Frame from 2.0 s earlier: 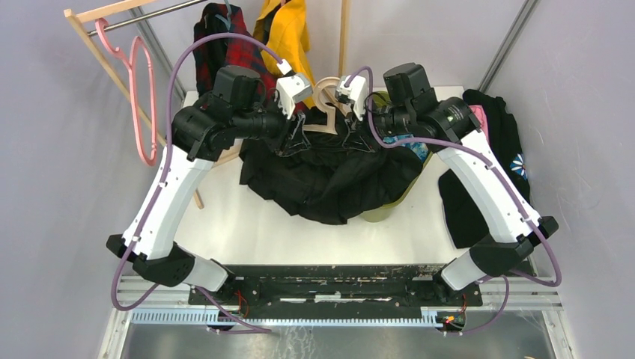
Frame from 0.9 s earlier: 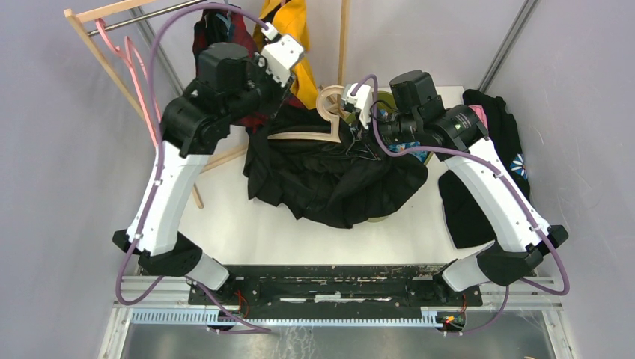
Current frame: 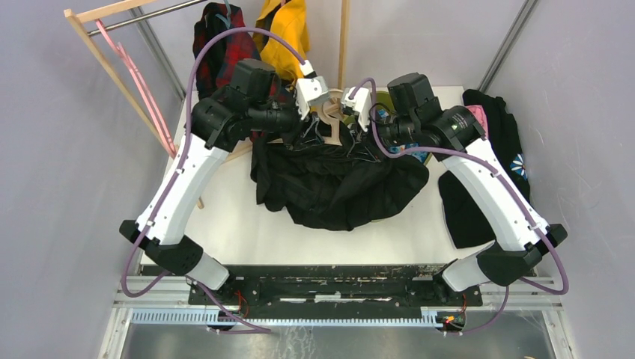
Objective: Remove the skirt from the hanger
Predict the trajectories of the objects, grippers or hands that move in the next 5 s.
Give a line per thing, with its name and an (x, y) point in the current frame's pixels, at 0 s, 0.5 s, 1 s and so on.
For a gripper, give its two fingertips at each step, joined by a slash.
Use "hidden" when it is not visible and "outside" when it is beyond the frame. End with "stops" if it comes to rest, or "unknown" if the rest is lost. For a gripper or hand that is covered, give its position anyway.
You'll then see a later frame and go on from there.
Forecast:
black skirt: (335, 181) (337, 185) (339, 188) (335, 186) (308, 167) (302, 162) (300, 163) (308, 152) (312, 148) (317, 145) (308, 146)
beige hanger: (332, 129) (333, 133) (336, 135) (335, 128) (318, 114) (314, 108) (308, 110) (301, 112) (301, 110) (307, 108) (299, 107)
robot's left gripper: (320, 129)/(324, 141) (320, 147)/(323, 160) (331, 150)/(333, 157) (331, 143)/(331, 143) (311, 120)/(311, 120) (301, 114)/(301, 114) (302, 117)/(302, 117) (298, 118)/(298, 118) (299, 120)/(299, 120) (307, 126)/(307, 126) (293, 117)/(293, 117)
robot's right gripper: (348, 154)/(348, 152) (349, 159)/(349, 157) (352, 154)/(353, 152) (354, 143)/(354, 141) (347, 126)/(361, 102) (336, 124)/(352, 101) (337, 114)/(337, 114) (351, 80)/(351, 80) (352, 56)/(352, 56) stops

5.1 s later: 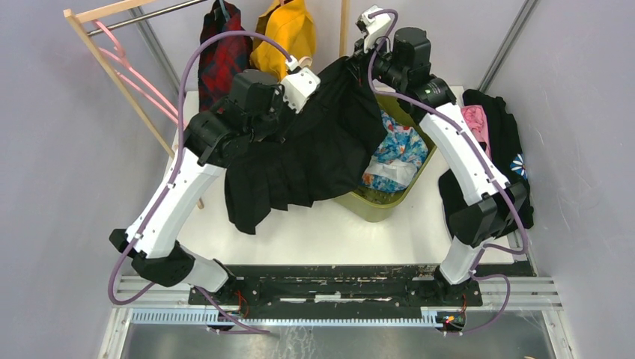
black skirt: (304, 147) (302, 137) (311, 121) (317, 107) (314, 109) (296, 132) (321, 109) (347, 83) (369, 61) (344, 67) (347, 66)
beige hanger: (296, 107) (299, 99) (322, 75) (329, 62) (325, 62) (304, 86) (324, 74) (346, 60) (364, 46) (321, 54) (319, 48)
red plaid skirt: (227, 63) (229, 62) (227, 64) (226, 64) (227, 64) (229, 64) (235, 76) (241, 89) (246, 101) (245, 102) (240, 101)
yellow pleated skirt: (284, 44) (290, 43) (288, 43) (288, 42) (288, 42) (290, 43) (290, 52) (291, 63) (292, 73) (286, 73) (281, 73)
robot's left gripper: (290, 117)/(290, 117) (291, 108)/(291, 108) (312, 82)/(312, 82) (321, 66)/(321, 66) (318, 68)/(318, 68) (300, 95)/(300, 95) (308, 79)/(308, 79) (331, 50)/(331, 50) (361, 34)/(361, 34) (325, 38)/(325, 38) (328, 41)/(328, 41)
robot's right gripper: (349, 60)/(349, 60) (350, 50)/(350, 50) (329, 45)/(329, 45) (338, 59)/(346, 51) (341, 70)/(362, 52) (347, 59)/(347, 59) (344, 60)/(354, 54) (350, 78)/(350, 78) (349, 93)/(353, 89) (369, 79)/(369, 79) (346, 80)/(346, 80)

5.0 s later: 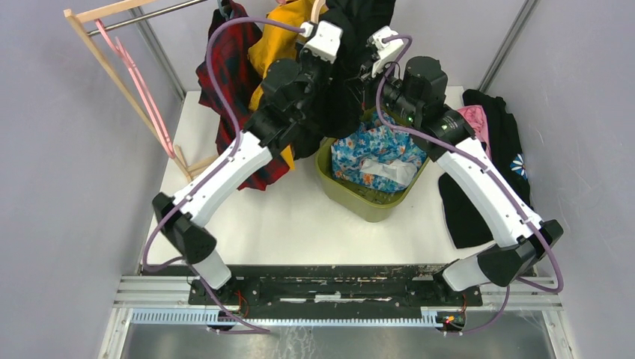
black skirt: (347, 65) (356, 61) (351, 58) (346, 54) (348, 51) (350, 49) (351, 48) (333, 53) (322, 70) (330, 76) (334, 80)
beige hanger: (319, 48) (319, 43) (317, 40) (317, 40) (317, 39) (310, 41) (300, 49) (279, 71) (278, 90) (283, 94) (285, 97)
robot's left gripper: (330, 39)/(330, 39) (353, 28)/(353, 28) (339, 22)/(339, 22) (341, 28)/(341, 28) (340, 22)/(340, 22) (334, 22)/(334, 22) (322, 31)/(322, 31) (284, 64)/(284, 64) (293, 77)/(293, 77) (304, 83)/(304, 83) (304, 87)/(304, 87)
robot's right gripper: (345, 81)/(345, 81) (343, 86)/(343, 86) (342, 102)/(357, 88) (329, 112)/(341, 97) (319, 135)/(325, 129) (304, 134)/(304, 134) (317, 135)/(317, 135) (328, 119)/(331, 117) (337, 151)/(341, 141) (316, 116)/(323, 106) (312, 91)/(325, 73)

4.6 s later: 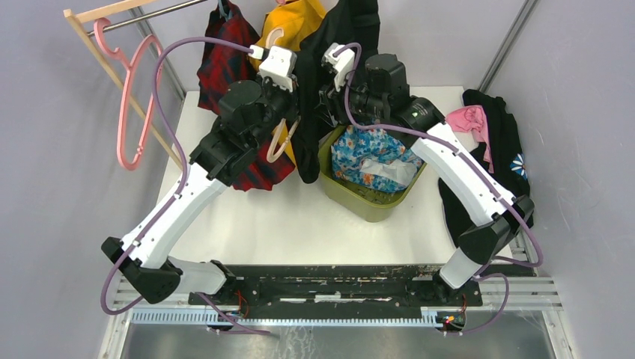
black skirt: (332, 77) (334, 81) (333, 83) (330, 89) (344, 91) (383, 59) (388, 76) (381, 110) (374, 145) stops
beige hanger: (285, 95) (285, 97) (285, 100) (282, 102) (286, 119) (274, 125) (273, 129) (277, 133) (281, 137) (260, 112) (215, 106)
robot's left gripper: (303, 84)/(303, 84) (304, 87)/(304, 87) (305, 91)/(305, 91) (302, 93)/(302, 93) (300, 109)/(300, 109) (270, 136)/(270, 136) (275, 152)/(275, 152) (281, 148)/(281, 148) (279, 146)/(279, 146) (264, 120)/(264, 120) (239, 118)/(239, 118)
robot's right gripper: (313, 110)/(322, 98) (309, 91)/(324, 72) (303, 94)/(316, 74) (304, 80)/(305, 79) (352, 46)/(352, 46) outside outside (400, 68)/(400, 68) (371, 148)/(371, 148) (364, 156)/(365, 156) (372, 118)/(383, 115)

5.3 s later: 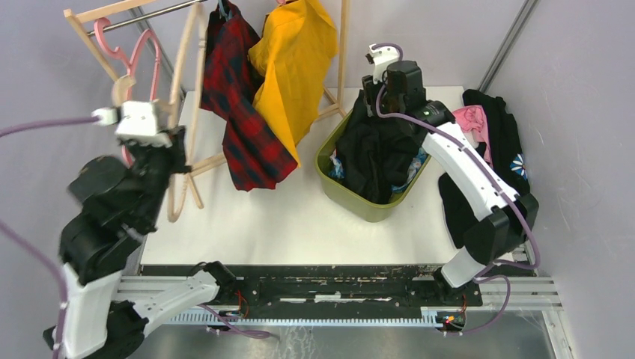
beige hanger: (177, 109) (174, 128) (190, 111) (188, 92) (185, 74) (170, 68) (159, 69) (149, 72) (146, 75) (150, 75) (151, 76)
robot's left gripper: (185, 124)/(185, 124) (185, 142)/(185, 142) (201, 120)/(201, 120) (191, 81)/(191, 81) (193, 62)/(193, 62) (171, 53)/(171, 53) (162, 52)/(162, 52) (157, 54)/(157, 54) (146, 62)/(150, 62) (143, 67)/(164, 64) (145, 62)/(178, 58)
robot's right gripper: (366, 100)/(376, 96) (360, 100)/(370, 96) (355, 85)/(365, 81) (384, 73)/(393, 73) (407, 72)/(416, 73) (405, 73)/(414, 73) (407, 71)/(415, 71) (408, 70)/(416, 70) (407, 72)/(415, 73) (407, 74)/(414, 74) (404, 77)/(412, 77)

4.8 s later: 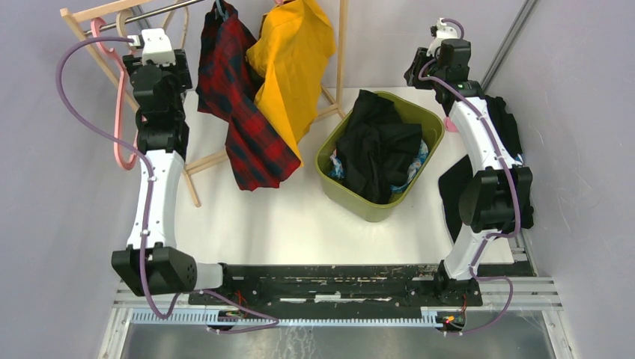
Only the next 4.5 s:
red plaid skirt: (243, 100) (243, 100) (243, 100) (243, 100) (243, 100) (244, 99) (241, 94) (240, 85) (238, 78) (235, 77)
robot's left gripper: (146, 66)/(175, 62) (123, 70)/(160, 63) (125, 74)/(162, 68) (134, 51)/(170, 50) (197, 30)/(224, 31) (210, 35)/(236, 36) (209, 42)/(234, 42) (223, 42)/(226, 43) (215, 43)/(218, 43) (210, 41)/(214, 41)
robot's right gripper: (406, 75)/(413, 76) (401, 79)/(409, 80) (396, 82)/(404, 82) (397, 82)/(404, 82) (398, 83)/(405, 83) (399, 87)/(406, 86) (408, 85)/(415, 85) (413, 86)/(419, 86) (413, 90)/(418, 91) (410, 98)/(415, 99)

